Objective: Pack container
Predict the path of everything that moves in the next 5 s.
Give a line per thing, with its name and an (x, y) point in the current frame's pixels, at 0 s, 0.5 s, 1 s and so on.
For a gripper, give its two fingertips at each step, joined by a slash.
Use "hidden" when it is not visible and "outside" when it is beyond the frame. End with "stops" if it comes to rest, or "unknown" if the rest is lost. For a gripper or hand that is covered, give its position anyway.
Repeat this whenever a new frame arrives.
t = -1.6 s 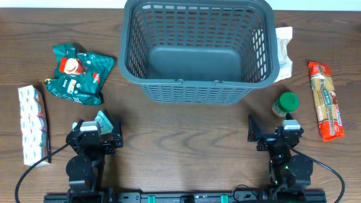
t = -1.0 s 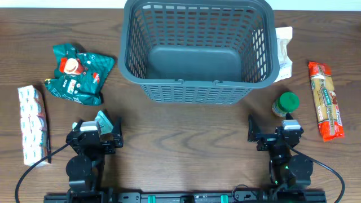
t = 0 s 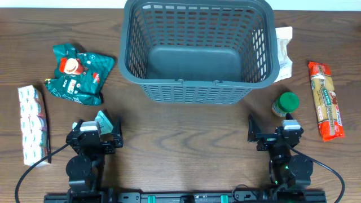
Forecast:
robot's right gripper: (254, 116)/(284, 114) (254, 116)/(284, 114) (255, 116)/(284, 116) (284, 85)/(321, 89) (331, 45)/outside (350, 63)/outside (343, 61)/outside (323, 71)/(350, 78) (316, 80)/(342, 86) (324, 89)/(351, 97) (318, 96)/(343, 103)

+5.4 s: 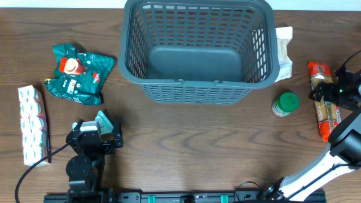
orange spaghetti packet: (326, 101) (326, 101) (326, 101) (327, 101) (326, 100) (329, 97) (334, 86) (348, 60) (307, 29) (235, 31) (210, 49)
robot's right gripper: (315, 97)/(340, 104) (313, 93)/(337, 100) (320, 97)/(345, 107) (319, 98)/(344, 108) (319, 103)/(332, 109) (327, 103)/(328, 104) (326, 102)/(326, 103) (359, 62)/(360, 62) (292, 13)/(294, 13) (227, 25)/(228, 24) (215, 54)/(215, 53)

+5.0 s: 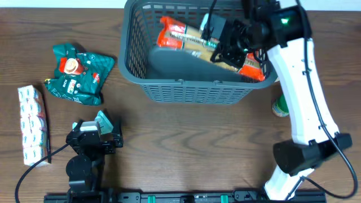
orange spaghetti packet: (210, 49) (208, 62) (203, 65) (202, 73) (196, 91) stops
robot's right gripper: (215, 54)/(215, 53) (211, 66)/(211, 65) (206, 70)/(206, 69) (205, 77)/(205, 76) (199, 81)/(207, 58) (235, 24)/(266, 9) (300, 31)/(338, 33) (283, 55)/(313, 57) (279, 69)/(305, 69) (280, 62)/(306, 61) (278, 54)/(303, 55)

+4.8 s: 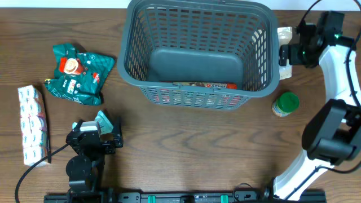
white pouch: (272, 55) (272, 55) (272, 55) (281, 50) (290, 45) (324, 15) (301, 16) (244, 31) (195, 45) (191, 50) (190, 52)
robot's right gripper: (280, 57)/(306, 57) (273, 59)/(298, 60) (268, 67)/(288, 69) (279, 66)/(280, 66) (302, 52)/(303, 52) (337, 19)/(338, 20) (314, 16)/(315, 16) (256, 43)/(257, 42) (219, 54)/(219, 53) (212, 57)/(212, 57) (210, 58)/(210, 58)

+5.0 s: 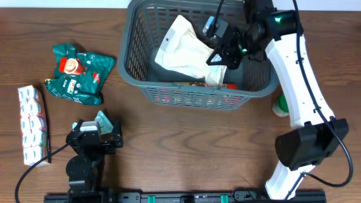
white pouch: (190, 52) (188, 57) (185, 62) stops
robot's right gripper: (210, 58)/(210, 58) (196, 68)/(196, 66) (190, 78)/(200, 56) (237, 38)/(268, 31) (298, 54)/(332, 68) (285, 79)/(313, 93) (278, 96)/(302, 112) (285, 95)/(308, 112) (281, 91)/(303, 108) (276, 99)/(298, 116) (276, 100)/(297, 116)

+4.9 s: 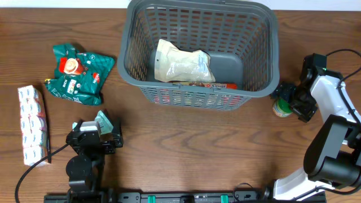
green-lidded jar: (286, 105) (286, 105) (286, 105) (286, 106) (287, 106) (290, 104) (293, 100) hidden hidden (257, 28) hidden
robot's right gripper: (276, 100)/(297, 117) (276, 98)/(297, 115) (276, 98)/(297, 114) (276, 99)/(297, 116) (279, 105)/(290, 114) (279, 105)/(291, 114) (293, 89)/(306, 99) (323, 51)/(340, 61) (285, 29)/(306, 31) (245, 36)/(264, 34) (233, 50)/(250, 48)

